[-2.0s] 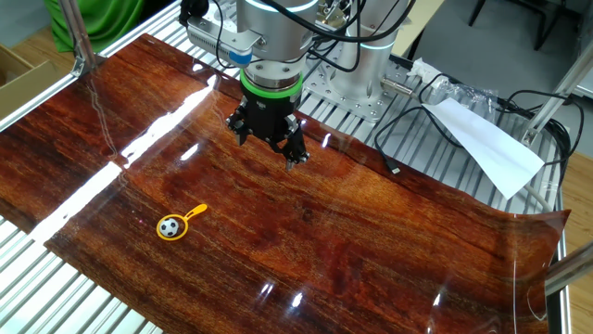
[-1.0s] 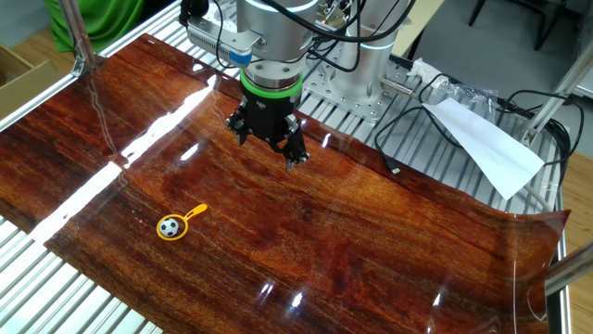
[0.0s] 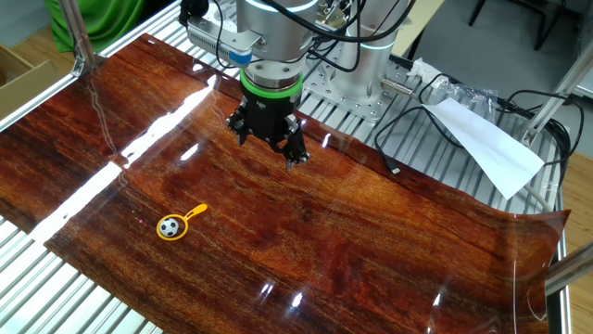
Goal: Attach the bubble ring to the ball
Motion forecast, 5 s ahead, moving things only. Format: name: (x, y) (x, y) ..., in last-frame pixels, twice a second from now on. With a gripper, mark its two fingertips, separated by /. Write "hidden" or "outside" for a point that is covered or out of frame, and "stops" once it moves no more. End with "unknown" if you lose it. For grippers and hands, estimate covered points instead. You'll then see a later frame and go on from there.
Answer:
gripper: (289, 167)/(244, 143) (288, 169)/(246, 144) (276, 166)/(259, 153) (267, 160)/(267, 160) (263, 160)/(263, 160) (253, 163)/(253, 163) (247, 167)/(247, 167) (242, 172)/(242, 172) (238, 175)/(238, 175) (231, 184)/(231, 184) (229, 185)/(229, 185)

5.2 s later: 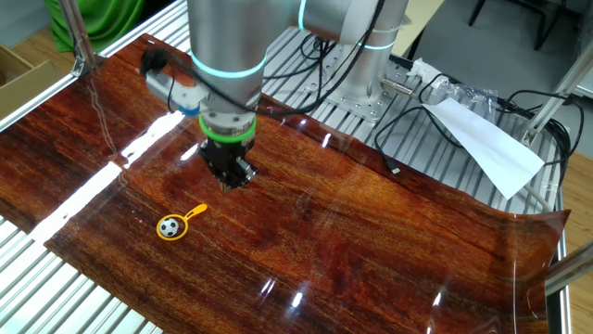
gripper: (228, 188)/(228, 188) (221, 192)/(221, 192) (211, 197)/(211, 197) (200, 200)/(200, 200) stops

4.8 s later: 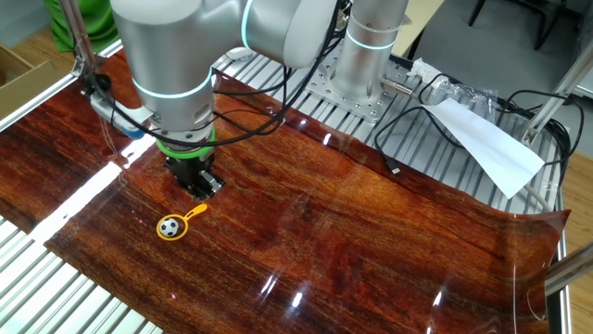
gripper: (199, 200)/(199, 200) (198, 200)/(198, 200) (199, 200)/(199, 200) (197, 208)/(197, 208) (193, 209)/(193, 209) (194, 211)/(192, 209) (195, 216)/(189, 210) (198, 220)/(186, 208) stops

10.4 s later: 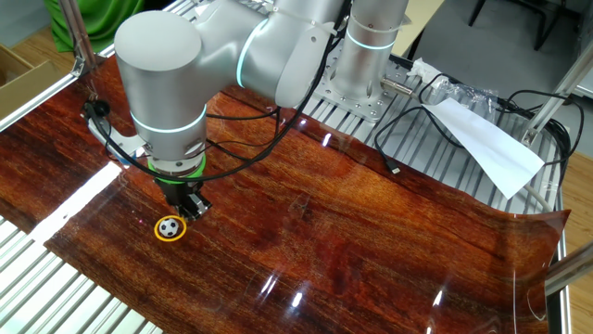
yellow bubble ring: (178, 224) (178, 222) (179, 219) (180, 217) (181, 212) (188, 214) (199, 217) (206, 229) (208, 234) (210, 239) (209, 242)
gripper: (188, 217)/(185, 215) (188, 216)/(185, 213) (188, 215)/(186, 212) (190, 211)/(187, 208) (191, 206)/(189, 203) (200, 209)/(197, 207) (211, 214)/(208, 211) (218, 225)/(215, 222) (220, 231)/(217, 228) (221, 236)/(219, 233) (221, 239)/(218, 236)

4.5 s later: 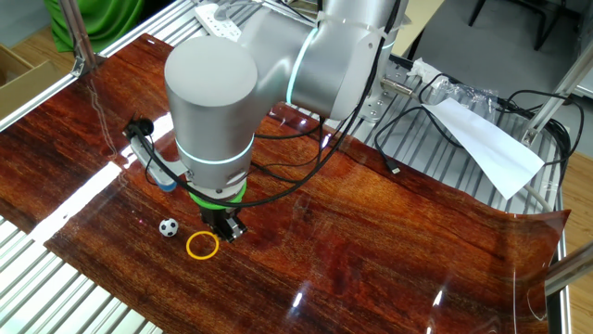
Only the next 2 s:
gripper: (221, 233)/(218, 230) (221, 237)/(218, 234) (222, 240)/(217, 234) (225, 244)/(214, 230) (225, 244)/(214, 230)

